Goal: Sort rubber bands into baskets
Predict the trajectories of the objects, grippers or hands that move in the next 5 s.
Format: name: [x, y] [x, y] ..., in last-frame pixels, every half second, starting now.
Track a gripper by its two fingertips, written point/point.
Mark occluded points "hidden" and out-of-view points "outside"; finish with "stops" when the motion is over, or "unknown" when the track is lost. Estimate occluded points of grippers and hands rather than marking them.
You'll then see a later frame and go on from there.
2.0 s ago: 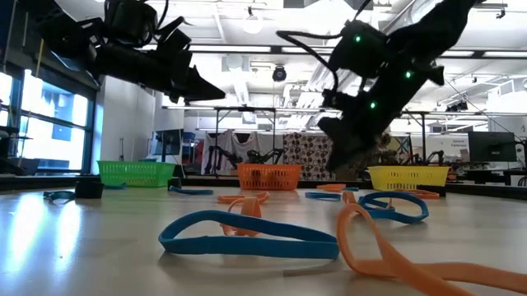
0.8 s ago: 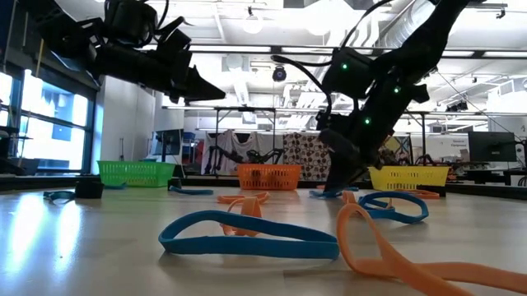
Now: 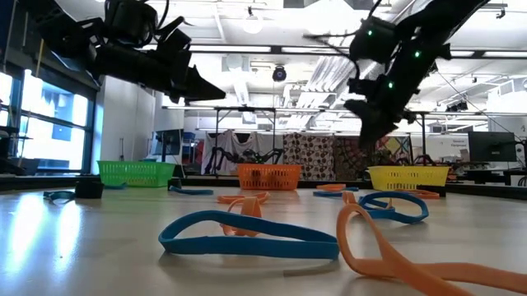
blue rubber band: [330, 194] [330, 194] [330, 194] [330, 194] [344, 172] [384, 155] [403, 161] hidden hidden hidden hidden
robot's right gripper: [359, 149]/[359, 149] [344, 158]/[345, 158] [340, 190]/[348, 190] [341, 197]/[342, 196] [353, 161]/[353, 161] [398, 135]/[398, 135] [417, 149]/[417, 149] [416, 176]/[417, 175] [403, 159]/[413, 156] [398, 136]/[398, 135] [464, 146]/[463, 146]

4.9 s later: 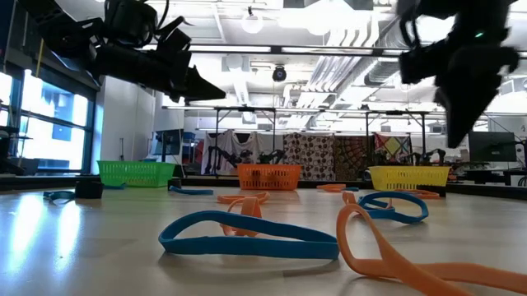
small orange rubber band: hidden hidden hidden hidden hidden [428, 155] [372, 129] [315, 103] [270, 82] [271, 83] [265, 83]
robot's left gripper: [225, 95]/[225, 95] [225, 96]/[225, 96] [225, 97]/[225, 97] [225, 96]/[225, 96] [225, 96]/[225, 96] [226, 95]/[226, 95] [228, 87]/[228, 87] [228, 77]/[227, 75] [248, 83]/[249, 76] [267, 97]/[269, 88] [265, 95]/[265, 94]
robot's right gripper: [454, 147]/[454, 148] outside outside outside outside [439, 159]/[438, 159] [315, 111]/[315, 111] [279, 80]/[279, 80] [273, 71]/[273, 71] stops

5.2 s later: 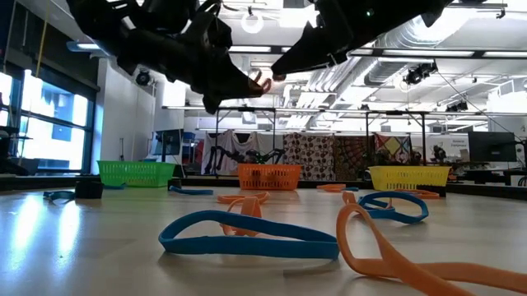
small orange rubber band: [259, 82] [236, 90] [187, 113] [157, 141] hidden hidden hidden hidden hidden hidden hidden
robot's left gripper: [261, 93]/[261, 93] [234, 98]/[234, 98] [181, 118]/[181, 118] [145, 142]/[145, 142] [148, 162]/[148, 162] [147, 164]/[147, 164] [154, 165]/[154, 165] [151, 156]/[155, 158] [171, 130]/[174, 131] [198, 127]/[198, 127] [188, 130]/[188, 130]
robot's right gripper: [273, 71]/[275, 72] [278, 78]/[284, 78] [285, 87]/[287, 87] [284, 91]/[286, 91] [282, 94]/[285, 94] [282, 94]/[285, 94] [282, 94]/[285, 94] [282, 93]/[285, 94] [282, 93]/[285, 94] [282, 96]/[285, 97] [272, 128]/[274, 127]

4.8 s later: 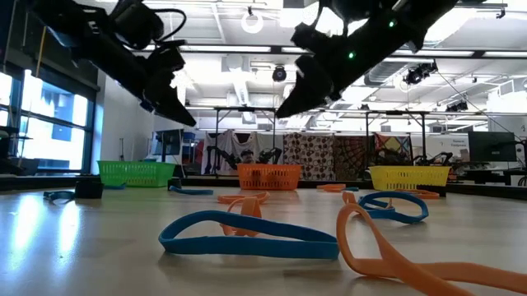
black rubber band: [175, 184] [176, 184] [178, 183] [179, 183] [202, 148] [235, 118] [261, 131] [262, 158] hidden hidden hidden
robot's left gripper: [195, 124]/[195, 124] [177, 147]/[178, 147] [168, 175]/[179, 177] [175, 181]/[178, 182] [197, 148]/[197, 148] [230, 112]/[230, 112] [257, 125]/[257, 125] [261, 159]/[261, 159] [260, 161]/[262, 161] [259, 143]/[263, 143] [249, 101]/[253, 99]
robot's right gripper: [277, 116]/[280, 116] [269, 132]/[272, 131] [267, 129]/[270, 129] [267, 129]/[270, 129] [271, 134]/[274, 133] [281, 115]/[283, 115] [283, 114]/[285, 114] [282, 113]/[285, 113] [284, 116]/[286, 116] [286, 116]/[293, 116] [305, 130]/[312, 128]

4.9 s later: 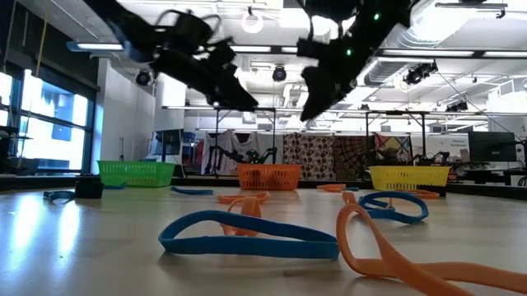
large orange rubber band: [331, 187] [331, 187] [331, 187] [332, 187] [329, 187] [326, 188] [325, 189] [311, 184] [294, 178] [264, 159] [238, 135]
robot's left gripper: [253, 106]/[257, 105] [235, 97]/[237, 92] [236, 97]/[236, 92] [236, 97]/[236, 92] [236, 97]/[236, 93] [235, 100]/[235, 95] [235, 100]/[235, 95] [235, 100]/[235, 94] [231, 111]/[230, 107] [227, 116]/[225, 116] [226, 116]/[223, 116]
robot's right gripper: [302, 121]/[309, 119] [323, 154]/[325, 151] [327, 188]/[328, 185] [328, 189]/[328, 189] [323, 183]/[323, 183] [320, 189]/[320, 189] [320, 190]/[321, 188] [320, 188]/[320, 188] [305, 176]/[305, 176] [257, 145]/[257, 145] [228, 110]/[228, 110]

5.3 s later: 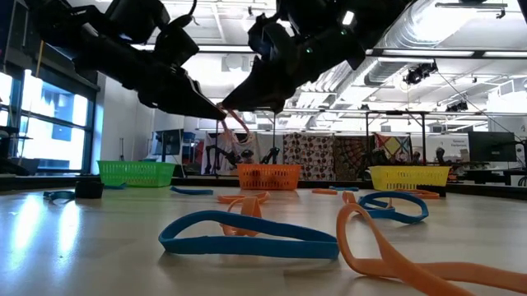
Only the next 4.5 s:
large orange rubber band: [234, 124] [221, 124] [203, 142] hidden hidden hidden hidden hidden hidden hidden
robot's left gripper: [226, 117]/[224, 117] [224, 117]/[224, 117] [203, 129]/[203, 129] [162, 120]/[162, 120] [149, 140]/[149, 140] [139, 164]/[139, 164] [140, 165]/[140, 166] [150, 161]/[150, 162] [182, 125]/[182, 125] [170, 102]/[170, 102]
robot's right gripper: [225, 106]/[225, 106] [224, 103]/[224, 104] [231, 117]/[236, 122] [246, 135]/[247, 135] [247, 135]/[247, 135] [248, 137]/[248, 137] [248, 137]/[248, 137] [248, 137]/[248, 137] [243, 134]/[243, 134] [243, 116]/[243, 116]

